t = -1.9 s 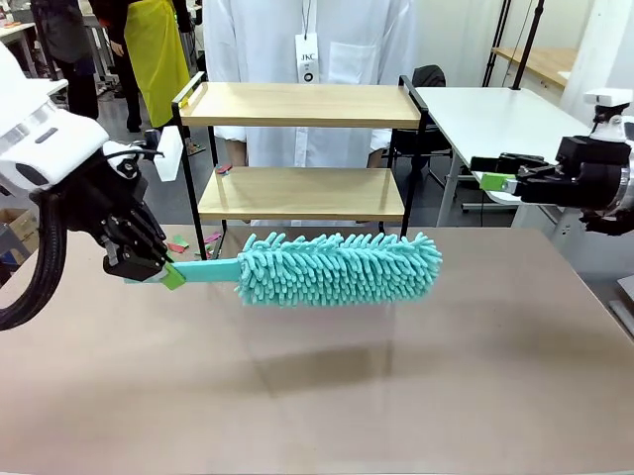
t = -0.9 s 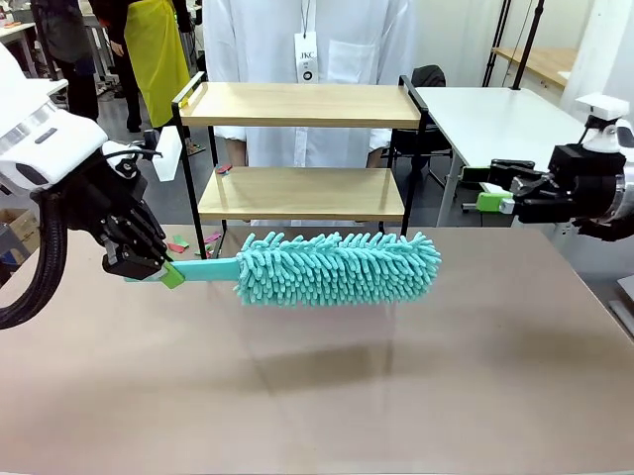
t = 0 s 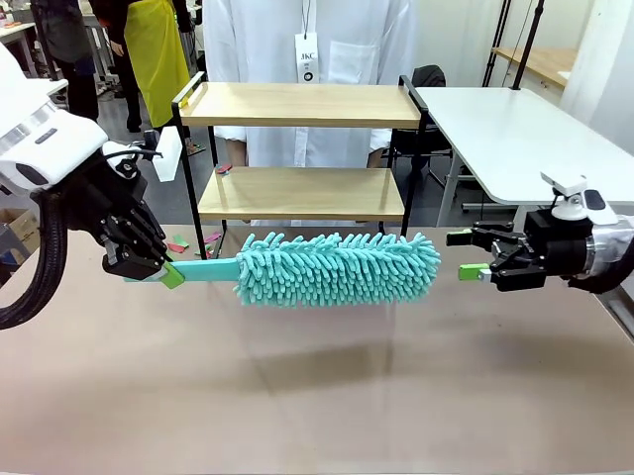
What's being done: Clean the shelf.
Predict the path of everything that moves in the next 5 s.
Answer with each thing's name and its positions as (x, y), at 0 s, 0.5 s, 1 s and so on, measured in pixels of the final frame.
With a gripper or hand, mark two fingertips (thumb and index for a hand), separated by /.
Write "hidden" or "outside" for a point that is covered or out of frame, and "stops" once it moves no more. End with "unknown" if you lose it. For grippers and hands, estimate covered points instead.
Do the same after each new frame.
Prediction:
teal microfiber duster: (302, 269) (302, 270) (302, 270) (302, 270) (302, 269) (302, 269) (302, 268) (302, 268) (302, 268) (323, 220) (376, 99)
robot's left gripper: (176, 282)/(177, 276) (176, 282)/(177, 276) (176, 282)/(177, 276) (176, 282)/(177, 276) (176, 282)/(177, 276) (176, 282)/(177, 276) (166, 291)/(174, 252) (137, 251)/(146, 215) (32, 219)/(49, 184) (27, 224)/(43, 189) (25, 223)/(41, 189)
robot's right gripper: (447, 241)/(458, 272) (411, 248)/(419, 276) (385, 255)/(393, 284) (376, 258)/(383, 278) (374, 260)/(378, 275) (374, 266)/(376, 271) (374, 265)/(376, 271) (375, 265)/(376, 271) (375, 265)/(376, 271) (378, 257)/(380, 263) (446, 128)/(448, 133)

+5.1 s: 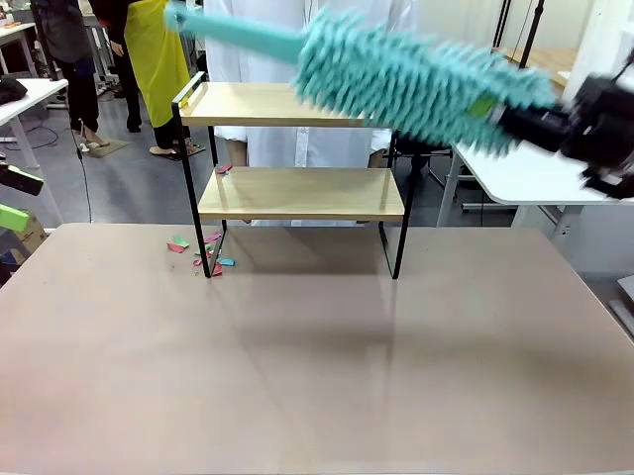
teal microfiber duster: (386, 75) (505, 12) (576, 54) (571, 121) (555, 162) (555, 163) (555, 163) (555, 163) (554, 163) (555, 160) (559, 156)
hand on the right: (362, 209)/(362, 222) (362, 209)/(362, 222) (362, 209)/(362, 222) (362, 209)/(362, 222) (362, 209)/(362, 222) (362, 209)/(362, 222) (433, 168)/(422, 193) (525, 114)/(498, 150) (522, 121)/(496, 146) (521, 119)/(495, 143) (521, 116)/(496, 141)
robot's right gripper: (467, 97)/(468, 102) (590, 33)/(586, 33) outside (613, 146)/(606, 145) (588, 174)/(581, 173) (592, 176)/(586, 175) (591, 176)/(584, 175) (591, 176)/(584, 174) (599, 177)/(580, 174) (613, 168)/(583, 164) outside

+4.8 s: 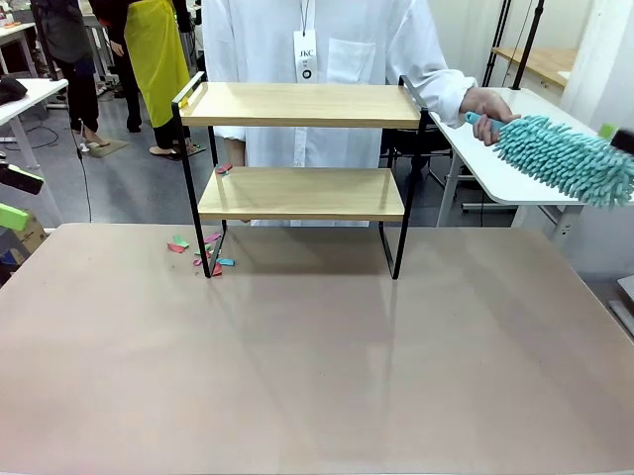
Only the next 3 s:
teal microfiber duster: (557, 157) (562, 154) (560, 157) (525, 171) (442, 192) hidden hidden
hand on the left: (249, 206)/(247, 221) (257, 202)/(255, 216) (263, 203)/(261, 217) (256, 201)/(254, 215) (252, 202)/(251, 216) (250, 204)/(249, 218) (249, 206)/(247, 220)
hand on the right: (520, 117)/(494, 142) (523, 114)/(498, 140) (522, 119)/(498, 144) (490, 141)/(473, 159) (418, 168)/(407, 178) outside outside
robot's right gripper: outside/(605, 130) outside outside outside stops

